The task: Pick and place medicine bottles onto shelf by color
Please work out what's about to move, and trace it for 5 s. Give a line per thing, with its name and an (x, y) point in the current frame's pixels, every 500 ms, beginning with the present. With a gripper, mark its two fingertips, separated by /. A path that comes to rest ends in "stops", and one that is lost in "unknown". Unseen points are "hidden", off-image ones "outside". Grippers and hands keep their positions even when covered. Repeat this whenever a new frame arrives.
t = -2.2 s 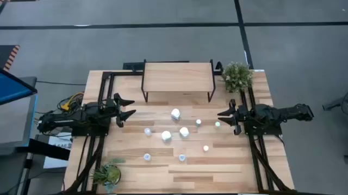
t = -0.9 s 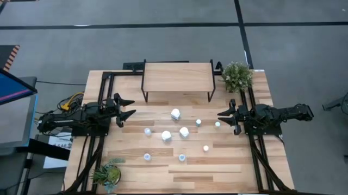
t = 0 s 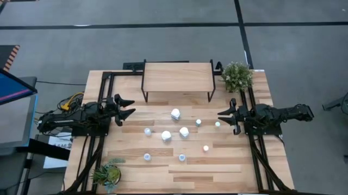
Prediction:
robot's left gripper: (135, 102)/(136, 109) (134, 101)/(134, 106) (132, 97)/(133, 101) (130, 93)/(132, 100) (135, 95)/(137, 102) stops
robot's right gripper: (218, 118)/(217, 114) (227, 110)/(226, 106) (232, 106)/(229, 101) (247, 102)/(240, 93) (226, 108)/(229, 101) (224, 123)/(227, 114) (224, 128)/(226, 119) (217, 129)/(220, 120) (216, 129)/(218, 121) (216, 127)/(217, 123) (211, 124)/(212, 120)

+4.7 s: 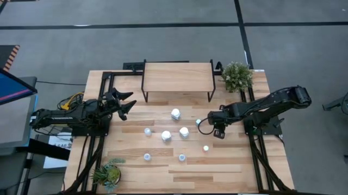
robot's right gripper: (216, 127)/(216, 124) (205, 114)/(206, 111) (198, 83)/(199, 80) (204, 71)/(205, 68) (203, 68)/(205, 65) (203, 70)/(204, 67) (201, 72)/(203, 68) (199, 70)/(202, 63) (205, 66)/(208, 59) (225, 91)/(229, 84) (227, 119)/(232, 113)

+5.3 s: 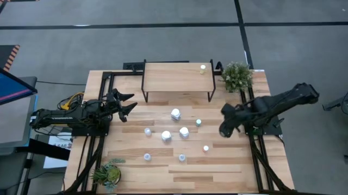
robot's right gripper: (220, 128)/(225, 121) (207, 129)/(210, 122) (199, 126)/(202, 120) (197, 125)/(200, 118) (197, 125)/(199, 118) (197, 124)/(198, 119) (196, 122)/(197, 119) (193, 98)/(195, 94) (200, 78)/(202, 75) stops

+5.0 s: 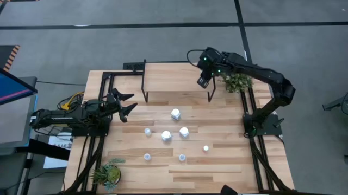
robot's right gripper: (200, 76)/(203, 73) (201, 76)/(203, 72) (200, 77)/(204, 71) (202, 75)/(207, 69) (220, 106)/(224, 99) (227, 138)/(229, 132) (220, 154)/(223, 146) (211, 155)/(213, 145) (205, 153)/(207, 143) (203, 153)/(205, 143) (203, 152)/(205, 146)

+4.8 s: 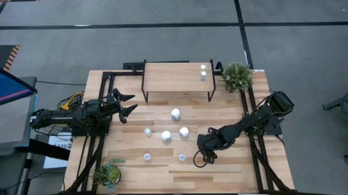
robot's right gripper: (204, 153)/(206, 145) (200, 148)/(201, 145) (188, 122)/(189, 118) (187, 85)/(189, 82) (195, 73)/(197, 70) (190, 70)/(191, 68) (190, 72)/(192, 69) (192, 75)/(194, 72) (193, 76)/(194, 73) stops

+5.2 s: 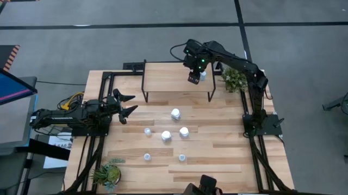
robot's left gripper: (136, 97)/(138, 105) (136, 97)/(138, 105) (136, 97)/(138, 105) (136, 98)/(138, 107) (138, 104)/(138, 113) (143, 120)/(142, 129) (147, 125)/(146, 134) (151, 128)/(150, 136) (150, 132)/(150, 136) (154, 109)/(155, 113) (150, 75)/(152, 77)
robot's right gripper: (191, 78)/(194, 72) (188, 72)/(190, 66) (199, 86)/(201, 80) (217, 120)/(220, 113) (211, 136)/(214, 130) (209, 131)/(212, 125) stops

